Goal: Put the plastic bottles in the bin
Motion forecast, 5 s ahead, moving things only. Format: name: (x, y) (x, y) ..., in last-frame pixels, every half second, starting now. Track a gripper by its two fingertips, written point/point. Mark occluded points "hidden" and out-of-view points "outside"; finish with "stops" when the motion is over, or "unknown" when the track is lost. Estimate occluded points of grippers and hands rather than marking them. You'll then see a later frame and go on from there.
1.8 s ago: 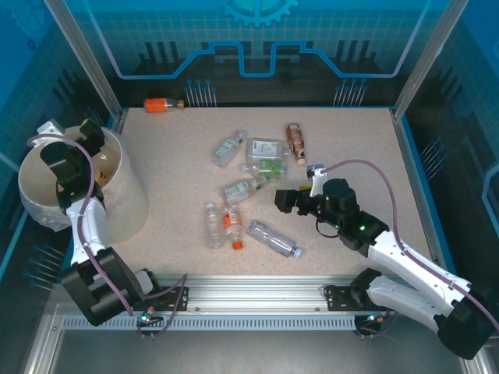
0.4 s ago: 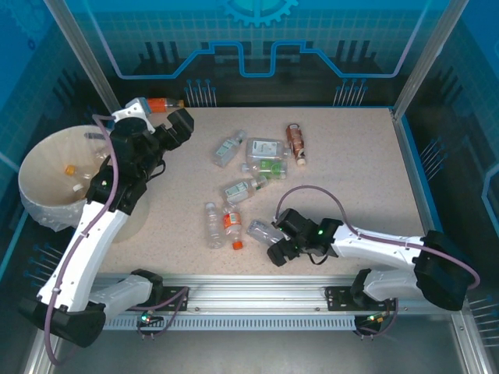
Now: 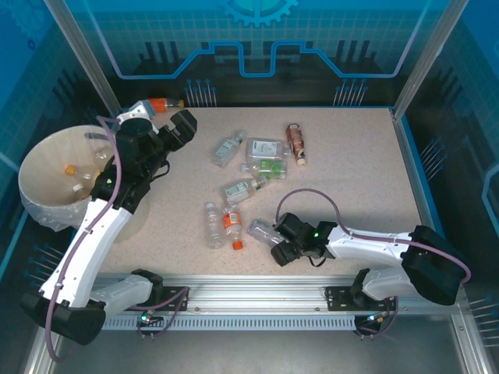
clear bottle with pink and blue label: (274, 238) (275, 233) (282, 213) (273, 191) (264, 169) (256, 160) (251, 158) (234, 158) (188, 151) (151, 142) hidden
left gripper: (172, 117)/(189, 113) (182, 122)/(200, 116) (192, 123)/(209, 118) (225, 136)/(241, 136) (259, 148)/(272, 154) (258, 148)/(272, 154) (253, 150)/(266, 153) (233, 151)/(246, 151) (181, 143)/(198, 140) (113, 134)/(131, 128) (37, 138)/(58, 130)
right gripper: (277, 258)/(288, 236) (281, 252)/(292, 238) (287, 235)/(298, 225) (276, 215)/(286, 207) (264, 196)/(274, 189) (255, 189)/(265, 183) (250, 191)/(266, 181) (251, 193)/(274, 177) (253, 189)/(278, 172) (253, 185)/(278, 168) (255, 185)/(281, 168)

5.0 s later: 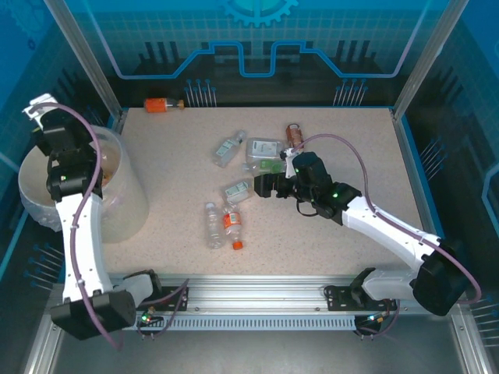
clear unlabelled bottle with white cap: (214, 226) (214, 226) (214, 226) (214, 226) (214, 226) (214, 226) (214, 226) (214, 226) (214, 225) (214, 225) (207, 214)
left gripper: (37, 138)/(58, 130) (43, 148)/(66, 140) (35, 156)/(78, 138) (47, 153)/(97, 125) (116, 120)/(153, 108) (185, 148)/(217, 143) (193, 199)/(224, 196) (196, 219)/(224, 215) (199, 223)/(224, 219) (203, 224)/(225, 220) (196, 214)/(218, 211)
right gripper: (255, 185)/(281, 168) (259, 189)/(285, 173) (271, 194)/(297, 179) (273, 195)/(300, 181) (274, 195)/(300, 181) (272, 195)/(299, 181) (266, 201)/(292, 183) (259, 205)/(283, 180) (257, 205)/(280, 179) (256, 204)/(279, 178) (251, 205)/(275, 178)

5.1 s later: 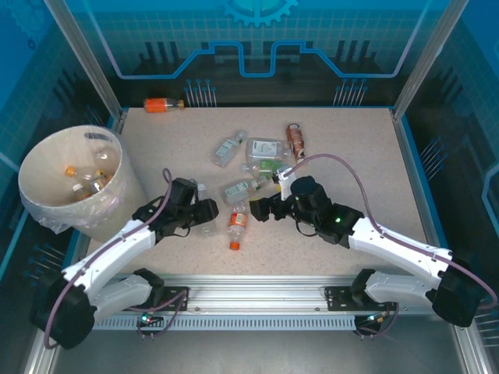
clear unlabelled bottle with white cap: (205, 211) (173, 169) (141, 127) (92, 125) hidden hidden hidden hidden (90, 175) stops
left gripper: (194, 212)/(216, 209) (165, 174)/(187, 169) (136, 136)/(158, 129) (80, 140)/(104, 129) (39, 164)/(71, 148) (32, 171)/(80, 150) (29, 172)/(86, 147) (77, 157)/(127, 139) (170, 165)/(205, 161) (217, 211)/(249, 211) (227, 225)/(257, 227)
right gripper: (250, 205)/(274, 178) (247, 203)/(271, 178) (244, 201)/(268, 178) (245, 200)/(270, 179) (243, 201)/(268, 180) (238, 201)/(263, 180) (239, 201)/(263, 180) (247, 199)/(272, 182) (262, 200)/(289, 185) (271, 200)/(297, 186) (272, 201)/(299, 186)

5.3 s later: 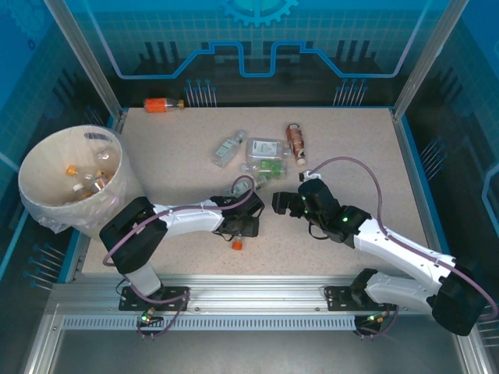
clear bottle with orange cap and label: (239, 225) (239, 225) (229, 204) (190, 162) (123, 135) (82, 153) (75, 166) (88, 178) hidden hidden hidden
left gripper: (227, 224)/(255, 228) (228, 225)/(250, 228) (220, 204)/(243, 205) (182, 164)/(204, 162) (117, 140)/(140, 132) (74, 159)/(97, 147) (48, 167)/(86, 146) (51, 157)/(102, 133) (88, 134)/(132, 119) (150, 122)/(174, 117) (175, 125)/(193, 122)
right gripper: (274, 202)/(300, 185) (263, 204)/(287, 181) (255, 204)/(279, 178) (247, 200)/(271, 177) (244, 199)/(268, 178) (241, 198)/(265, 177) (239, 197)/(263, 176) (242, 195)/(266, 174) (257, 191)/(284, 171) (282, 165)/(308, 152) (291, 151)/(313, 143)

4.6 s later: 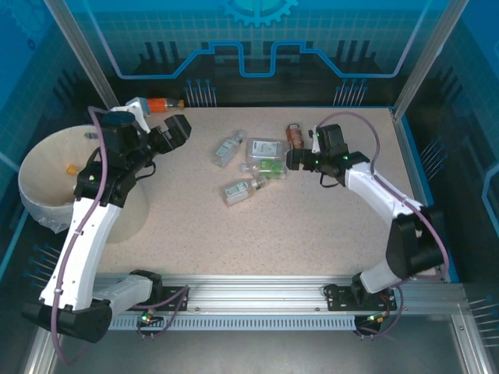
brown coffee bottle: (296, 144) (296, 144) (297, 144) (299, 145) (301, 145) (277, 151) (250, 161) (239, 161) (228, 162) (182, 150) (136, 138)
left gripper: (164, 121)/(183, 117) (175, 127)/(193, 124) (175, 133)/(194, 130) (178, 134)/(196, 131) (190, 134)/(208, 131) (214, 138)/(232, 138) (227, 135)/(244, 139) (225, 140)/(241, 142) (224, 144)/(238, 145) (176, 132)/(191, 129) (128, 121)/(145, 113)
right gripper: (288, 159)/(313, 147) (291, 152)/(313, 144) (292, 154)/(311, 148) (296, 156)/(310, 151) (298, 162)/(311, 157) (276, 173)/(288, 166) (249, 187)/(261, 178) (240, 188)/(256, 174) (231, 189)/(250, 171) (238, 182)/(260, 162) (246, 175)/(270, 154)

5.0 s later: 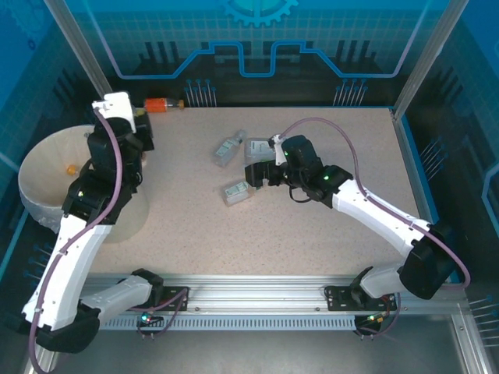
brown coffee bottle: (136, 138) hidden hidden hidden hidden (68, 189) stops
left gripper: (128, 121)/(145, 113) (29, 149)/(50, 138) (4, 186)/(28, 168) (16, 191)/(62, 154) (69, 158)/(125, 130) (190, 144)/(221, 140) (225, 161)/(252, 168) (235, 177)/(257, 191) (235, 184)/(254, 199) (233, 185)/(250, 201) (232, 186)/(247, 202)
right gripper: (246, 175)/(270, 154) (244, 173)/(268, 152) (241, 171)/(265, 150) (241, 172)/(266, 151) (250, 180)/(275, 161) (267, 186)/(293, 172) (280, 191)/(308, 180) (282, 191)/(309, 180) (280, 192)/(306, 179) (276, 195)/(303, 177) (272, 197)/(299, 175)

